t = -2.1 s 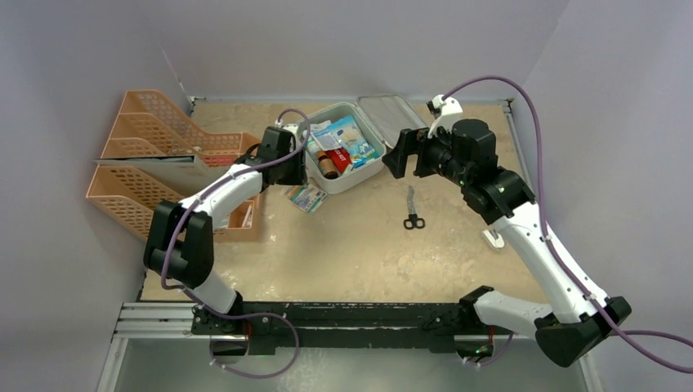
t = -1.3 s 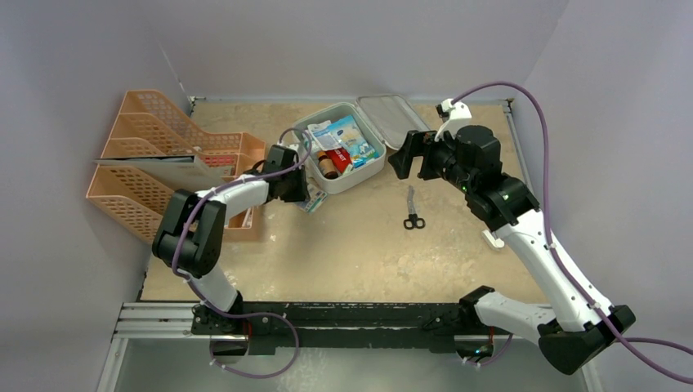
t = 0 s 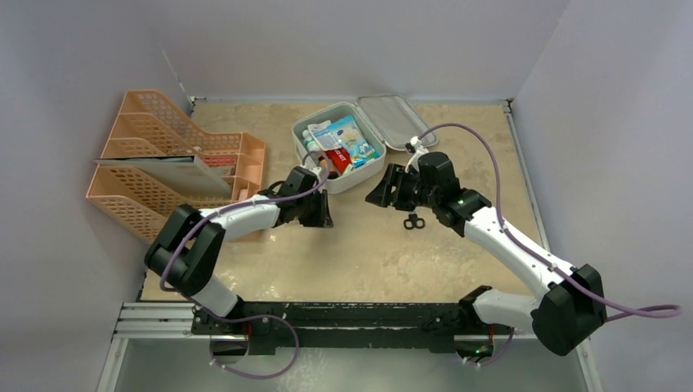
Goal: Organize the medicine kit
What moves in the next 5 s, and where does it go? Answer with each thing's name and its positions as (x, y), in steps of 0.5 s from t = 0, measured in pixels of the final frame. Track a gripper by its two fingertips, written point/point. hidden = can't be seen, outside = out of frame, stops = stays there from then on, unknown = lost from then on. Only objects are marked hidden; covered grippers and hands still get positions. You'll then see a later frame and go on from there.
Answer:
robot's left gripper: (327, 224)/(332, 224) (302, 199)/(310, 199) (306, 209)/(312, 209) (328, 229)/(333, 229) (298, 171)/(319, 174) (243, 169)/(274, 176) (235, 167)/(267, 174) stops
robot's right gripper: (367, 198)/(382, 200) (361, 199)/(375, 200) (361, 199)/(376, 200) (359, 204)/(374, 206) (346, 213)/(358, 213) (330, 209)/(339, 209) (320, 209)/(329, 207) (325, 208)/(325, 208) (333, 203)/(333, 203) (327, 216)/(336, 214) (319, 210)/(330, 207)

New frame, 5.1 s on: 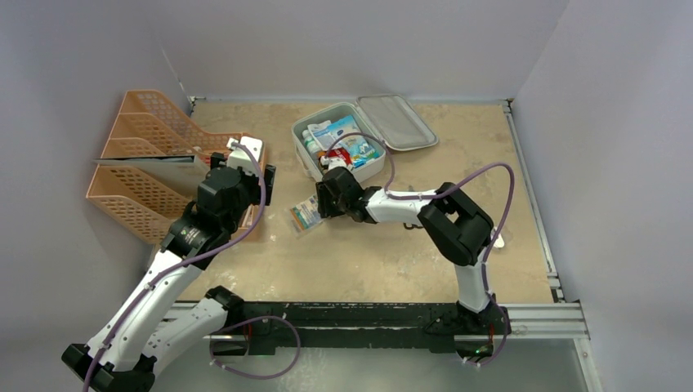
small flat printed packet: (306, 214) (312, 214) (329, 219) (336, 202) (339, 200) (346, 208) (366, 231) (382, 251) (382, 251) (381, 250) (371, 219)
robot's left gripper: (235, 169)/(267, 176) (234, 169)/(266, 176) (247, 170)/(277, 180) (296, 187)/(314, 205) (316, 186)/(327, 210) (331, 194)/(334, 210) (334, 189)/(339, 208) (310, 187)/(327, 207) (258, 175)/(287, 191) (247, 176)/(277, 190) (243, 177)/(274, 190)
robot's right gripper: (319, 210)/(330, 207) (329, 209)/(329, 209) (345, 216)/(345, 216) (348, 197)/(348, 197) (352, 190)/(352, 190) (357, 196)/(357, 196) (357, 195)/(357, 195) (371, 219)/(376, 217) (374, 241)/(386, 238) (376, 241)/(377, 241) (367, 216)/(367, 216)

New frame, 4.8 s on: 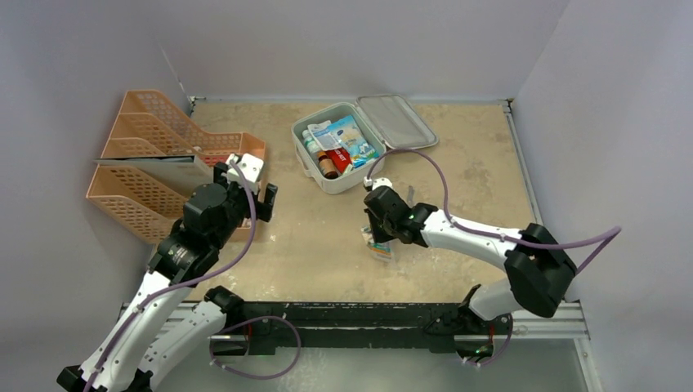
small flat printed packet: (378, 244) (358, 175) (342, 156) (342, 156) (342, 156) (343, 157) (343, 157) (343, 157) hidden (343, 157) (343, 157)
robot's right gripper: (375, 233)/(375, 233) (355, 164)/(355, 164) (331, 142)/(331, 142) (336, 155)/(339, 152) (336, 156)/(342, 151) (336, 152)/(343, 147) (334, 149)/(340, 145) (334, 151)/(345, 141) (339, 169)/(350, 157) (340, 162)/(349, 154) (337, 161)/(351, 151)

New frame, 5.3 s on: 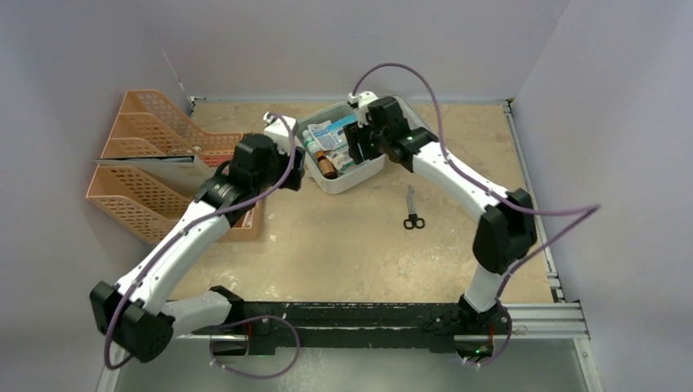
black-handled scissors: (413, 210) (413, 210) (413, 210) (413, 210) (413, 210) (413, 210) (413, 210) (411, 209) (409, 211) (401, 218) (392, 225)
robot's left gripper: (280, 164)/(303, 171) (316, 137)/(324, 138) (323, 137)/(326, 138) (325, 144)/(326, 145) (326, 136)/(332, 137) (305, 115)/(326, 120) (288, 171)/(310, 179) (276, 179)/(299, 189) stops
robot's right gripper: (351, 153)/(368, 144) (383, 194)/(399, 190) (395, 211)/(408, 208) (399, 212)/(411, 211) (404, 216)/(413, 215) (411, 222)/(419, 222) (410, 223)/(418, 223) (411, 221)/(415, 221) (410, 222)/(413, 222) (404, 233)/(407, 233) (395, 234)/(398, 234)

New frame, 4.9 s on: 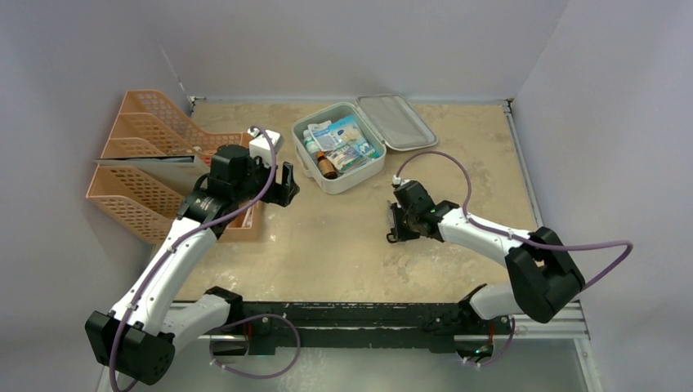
black-handled scissors: (394, 224) (384, 229) (374, 233) (372, 234) (367, 236) (360, 238) (355, 240) (353, 243) (352, 245) stops
robot's left gripper: (275, 179)/(299, 188) (275, 179)/(298, 188) (278, 181)/(301, 190) (296, 192)/(314, 197) (316, 204)/(332, 207) (316, 203)/(330, 205) (316, 205)/(328, 206) (332, 215)/(336, 215) (340, 215)/(341, 215) stops
robot's right gripper: (396, 235)/(399, 235) (392, 233)/(395, 233) (378, 245)/(380, 244) (373, 245)/(375, 245) (380, 247)/(386, 245) (374, 242)/(377, 241) (358, 254)/(360, 253) (360, 250)/(365, 247) (372, 250)/(379, 247) (369, 251)/(376, 249) (364, 254)/(371, 252)

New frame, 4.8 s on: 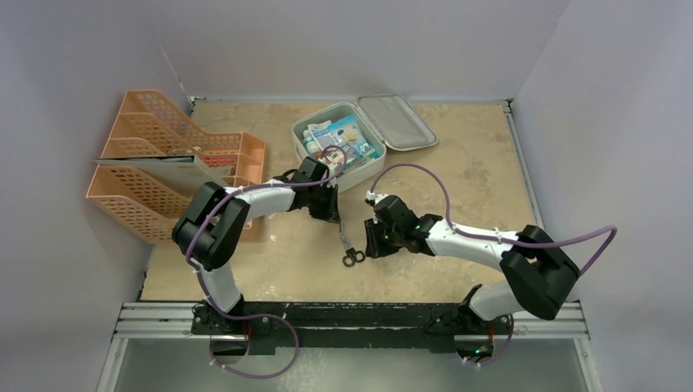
black-handled scissors: (349, 248) (349, 247) (349, 246) (349, 246) (349, 244) (349, 243) (350, 240) (351, 236) (351, 207) (352, 176) (353, 146)
robot's left gripper: (339, 220)/(340, 220) (338, 219)/(339, 219) (337, 219)/(338, 219) (337, 219)/(338, 219) (337, 219)/(339, 219) (337, 219)/(339, 219) (336, 205)/(344, 206) (299, 166)/(322, 165) (278, 171)/(304, 176) (272, 188)/(298, 196) (273, 188)/(299, 198)
robot's right gripper: (367, 253)/(373, 251) (363, 254)/(370, 253) (360, 250)/(368, 249) (363, 251)/(370, 250) (361, 251)/(366, 250) (364, 249)/(364, 249) (368, 252)/(368, 252) (366, 244)/(366, 244) (362, 180)/(362, 180) (354, 139)/(354, 139) (361, 145)/(361, 145)

